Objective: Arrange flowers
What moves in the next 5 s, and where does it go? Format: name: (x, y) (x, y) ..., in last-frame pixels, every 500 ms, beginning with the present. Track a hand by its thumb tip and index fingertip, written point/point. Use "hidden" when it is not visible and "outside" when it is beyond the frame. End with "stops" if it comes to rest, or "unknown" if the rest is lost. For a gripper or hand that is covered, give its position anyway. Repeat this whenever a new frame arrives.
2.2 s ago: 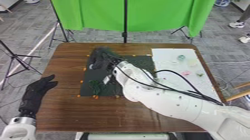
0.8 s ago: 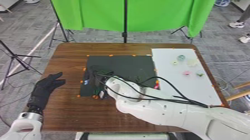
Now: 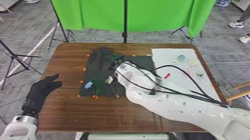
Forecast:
pink flower head: (187, 73) (187, 73) (187, 73) hidden hidden (149, 44) (100, 50) (88, 68) (93, 73) (92, 74) (93, 76)
left hand: (62, 83)/(58, 75) (60, 86)/(57, 78) (59, 87)/(57, 79) (61, 88)/(58, 79) (61, 88)/(58, 80) (60, 88)/(58, 80) (64, 85)/(62, 77) (67, 82)/(65, 73) (67, 80)/(64, 72) (68, 81)/(65, 72) (68, 81)/(66, 73)
right hand: (92, 69)/(89, 63) (158, 39)/(163, 31) (179, 68)/(184, 65) (183, 75)/(186, 72) (181, 68)/(181, 65) (150, 45)/(149, 42) (101, 50)/(99, 47) (90, 67)/(87, 65) (94, 73)/(91, 70) (93, 74)/(90, 72) (95, 76)/(90, 73)

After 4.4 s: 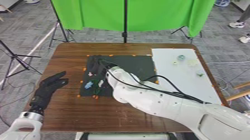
bluish-white rose head: (200, 74) (200, 74) (200, 74) (200, 74) hidden (200, 74) (200, 74) hidden hidden (117, 48) (107, 67)
left hand: (68, 80)/(65, 72) (68, 81)/(66, 73) (68, 82)/(66, 74) (66, 83)/(64, 75) (64, 86)/(62, 77) (64, 87)/(61, 79) (64, 88)/(62, 80) (64, 89)/(61, 80) (64, 89)/(62, 80) (66, 87)/(64, 79) (66, 87)/(64, 79)
right hand: (93, 74)/(89, 71) (94, 76)/(90, 73) (95, 76)/(91, 72) (105, 58)/(104, 51) (161, 20)/(164, 11) (200, 50)/(212, 45) (196, 69)/(204, 65) (198, 72)/(201, 70) (183, 42)/(187, 38) (116, 49)/(116, 44) (107, 68)/(106, 64)

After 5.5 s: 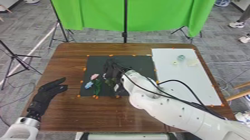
bluish-white rose head: (106, 76) (107, 77) hidden hidden hidden (112, 76) stops
white daisy with yellow centre: (175, 63) (175, 63) (175, 63) (175, 63) (175, 63) hidden (175, 63) (175, 63) (168, 60) (150, 55) (125, 64)
left hand: (67, 87)/(65, 79) (68, 87)/(66, 79) (69, 87)/(67, 79) (68, 87)/(67, 79) (68, 87)/(66, 79) (67, 88)/(65, 80) (64, 89)/(61, 78) (61, 89)/(57, 76) (61, 89)/(60, 77) (60, 89)/(59, 78) (62, 89)/(61, 79)
right hand: (106, 77)/(104, 73) (108, 79)/(105, 74) (107, 79)/(105, 75) (108, 78)/(106, 73) (118, 62)/(118, 56) (146, 45)/(151, 39) (170, 59)/(175, 55) (172, 65)/(175, 61) (167, 63)/(168, 59) (151, 56)/(151, 52) (126, 65)/(126, 61)

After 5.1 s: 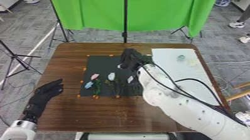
white daisy with yellow centre: (120, 66) (119, 78) (118, 79) (117, 79) (117, 82) (119, 82) (119, 82) (122, 85) (123, 86) stops
right hand: (121, 68)/(120, 63) (120, 79)/(119, 75) (119, 80)/(118, 76) (118, 79)/(117, 76) (117, 81)/(116, 77) (117, 81)/(117, 77) (117, 80)/(118, 77) (116, 80)/(119, 75) (135, 62)/(140, 57) (168, 49)/(176, 45) (186, 62)/(192, 58)

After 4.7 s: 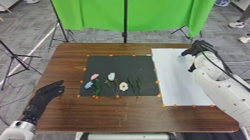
large cream flower head: (192, 62) (192, 62) (192, 62) (161, 62) (135, 64) (133, 71) (133, 73) (132, 76) stops
right hand: (182, 54)/(190, 51) (189, 67)/(193, 62) (191, 63)/(192, 61) (162, 63)/(163, 58) (137, 64)/(137, 59) (133, 71)/(134, 66) (131, 72)/(135, 68) (130, 71)/(134, 68) (132, 70)/(136, 64) (157, 57)/(163, 52) (173, 59)/(179, 55)

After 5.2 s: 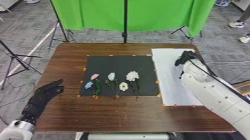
teal flower head: (181, 58) hidden (179, 60) (173, 58) (166, 56) (155, 66) (148, 75) (145, 77) (144, 79) (145, 82) (143, 84)
left hand: (63, 89)/(63, 80) (63, 89)/(63, 80) (64, 88)/(63, 80) (64, 88)/(63, 80) (64, 88)/(63, 80) (60, 85)/(58, 77) (58, 82)/(56, 75) (59, 83)/(57, 76) stops
right hand: (175, 65)/(180, 60) (175, 61)/(181, 57) (177, 62)/(180, 58) (173, 61)/(175, 56) (166, 59)/(169, 53) (156, 70)/(158, 64) (149, 79)/(151, 73) (146, 81)/(149, 75) (145, 82)/(148, 76) (146, 84)/(149, 79) (145, 84)/(148, 80)

